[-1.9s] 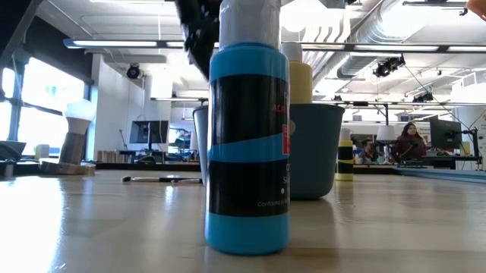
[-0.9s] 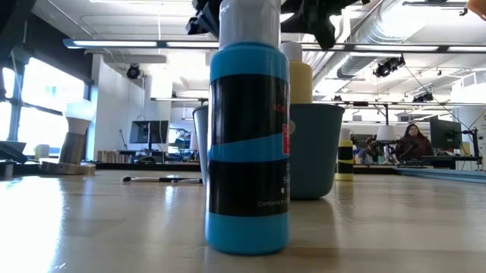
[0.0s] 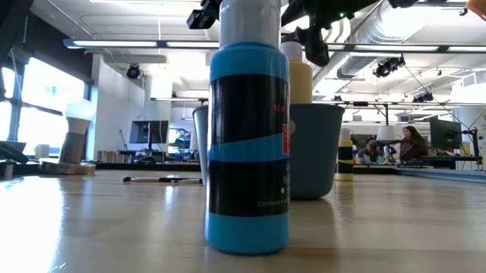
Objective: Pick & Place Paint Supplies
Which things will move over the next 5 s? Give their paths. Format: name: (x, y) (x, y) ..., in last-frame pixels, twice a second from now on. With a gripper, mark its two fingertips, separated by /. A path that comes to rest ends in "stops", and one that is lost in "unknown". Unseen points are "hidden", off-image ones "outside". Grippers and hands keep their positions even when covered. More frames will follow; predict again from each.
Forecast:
robot's left gripper: (238, 34)/(238, 34) (238, 35)/(238, 35) (245, 25)/(246, 24) (250, 22)/(259, 5) (254, 12)/outside (239, 16)/outside (240, 19)/outside (238, 27)/(246, 9) (239, 27)/(245, 10) stops
robot's right gripper: (277, 41)/(276, 26) (277, 38)/(277, 31) (276, 35)/(276, 34) (276, 34)/(276, 34) (278, 35)/(278, 35) (284, 27)/(284, 27) outside outside outside outside outside

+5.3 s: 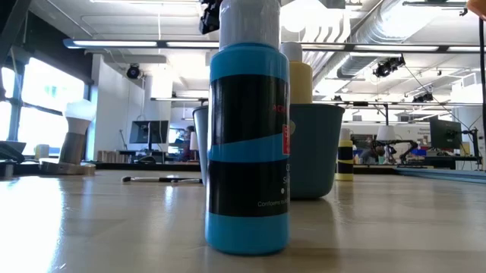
robot's left gripper: (239, 32)/(245, 16) (239, 32)/(245, 16) (238, 35)/(244, 21) (237, 36)/(244, 22) (237, 36)/(244, 22) (237, 36)/(244, 22) (237, 36)/(244, 22) (237, 36)/(244, 22) (236, 38)/(244, 26) (244, 36)/(251, 26) (253, 12)/(256, 2)

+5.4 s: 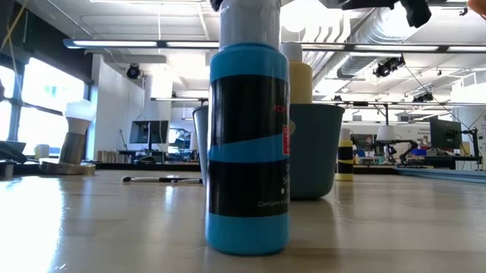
robot's left gripper: (246, 11)/(246, 1) (243, 22)/(244, 14) (229, 39)/(233, 30) (227, 43)/(231, 33) (217, 55)/(222, 47) (208, 60)/(216, 56) (204, 60)/(212, 58) (202, 63)/(211, 61) stops
robot's right gripper: (341, 2)/(344, 7) (338, 6)/(341, 10) (323, 27)/(326, 30) (307, 44)/(309, 47) (302, 34)/(304, 38) (302, 34)/(304, 37) (302, 34)/(304, 37) (308, 51)/(311, 54) (335, 80)/(337, 84) (365, 100)/(365, 100) (365, 129)/(365, 129)

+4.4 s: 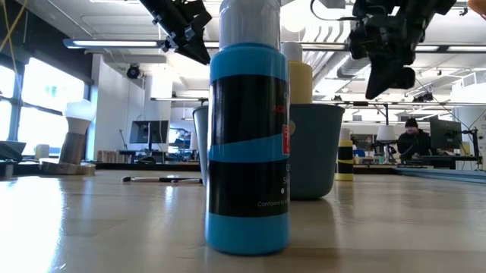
yellow paint bottle with black label: (344, 155) (344, 155) (344, 155) (344, 155) (344, 155) (344, 155) (344, 155) (344, 155) (342, 155) (338, 155) (334, 155)
robot's right gripper: (367, 97)/(367, 98) (364, 123)/(364, 123) (360, 129)/(360, 129) (352, 130)/(352, 130) (353, 146)/(353, 146) (361, 158)/(361, 158) (350, 162)/(350, 162) (346, 169)/(346, 169) (346, 168)/(346, 168) (343, 167)/(343, 167) (339, 167)/(339, 167)

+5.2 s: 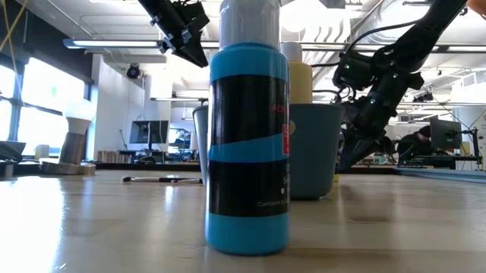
robot's right gripper: (339, 167)/(339, 167) (333, 163)/(333, 163) (333, 163)/(333, 163) (330, 161)/(330, 161) (327, 159)/(327, 159) (327, 160)/(327, 160) (322, 156)/(322, 156) (343, 169)/(343, 169) (362, 153)/(362, 153) (340, 101)/(340, 101) (327, 68)/(327, 68)

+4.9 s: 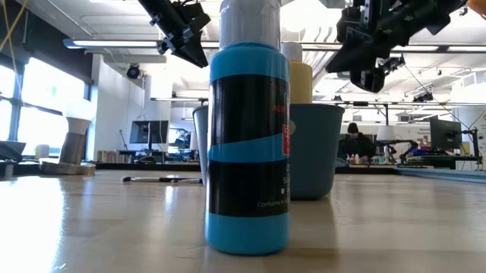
robot's left gripper: (204, 66)/(207, 65) (204, 66)/(208, 64) (210, 64)/(213, 60) (211, 61)/(214, 58) (211, 61)/(214, 58) (211, 61)/(214, 58) (209, 62)/(212, 60) (205, 65)/(208, 63) (201, 68)/(203, 66) stops
robot's right gripper: (327, 69)/(327, 69) (327, 68)/(327, 68) (329, 63)/(329, 63) (317, 30)/(317, 30) outside outside (318, 37)/(318, 37) (313, 81)/(313, 81) (313, 100)/(313, 100) (301, 109)/(301, 109) (305, 117)/(305, 117)

